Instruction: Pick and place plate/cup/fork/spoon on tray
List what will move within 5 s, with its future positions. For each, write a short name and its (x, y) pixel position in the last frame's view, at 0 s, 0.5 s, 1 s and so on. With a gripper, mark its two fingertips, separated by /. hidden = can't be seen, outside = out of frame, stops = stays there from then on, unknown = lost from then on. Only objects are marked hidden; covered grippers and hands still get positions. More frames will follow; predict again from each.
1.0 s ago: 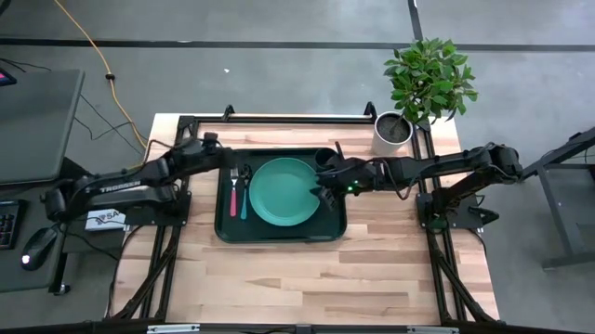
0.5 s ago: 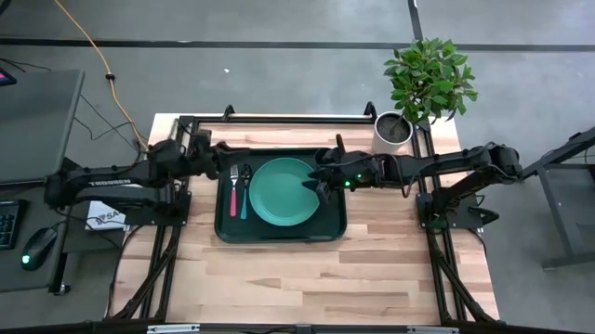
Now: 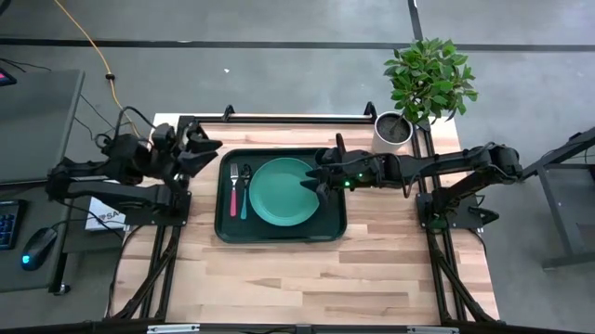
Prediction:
robot's left gripper: (222, 143)/(218, 152) (216, 149)/(214, 156) (222, 172)/(221, 172) (223, 183)/(223, 183) (226, 191)/(226, 191) stops
robot's right gripper: (301, 183)/(306, 175) (315, 189)/(317, 182) (337, 191)/(337, 191) (343, 190)/(343, 190) (343, 194)/(343, 194) (358, 205)/(358, 205) (380, 204)/(380, 204) (386, 199)/(386, 199) (376, 197)/(376, 197) (377, 209)/(377, 209) (376, 208)/(376, 208)

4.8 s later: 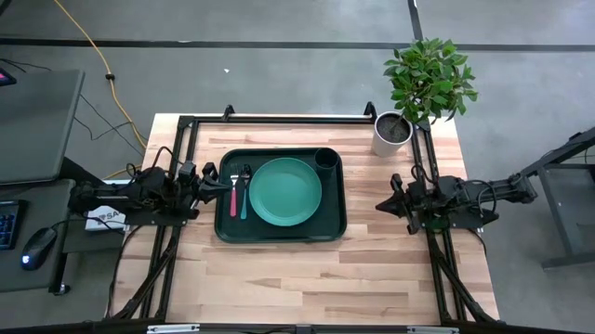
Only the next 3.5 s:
robot's left gripper: (229, 190)/(229, 190) (228, 196)/(228, 196) (232, 203)/(232, 203) stops

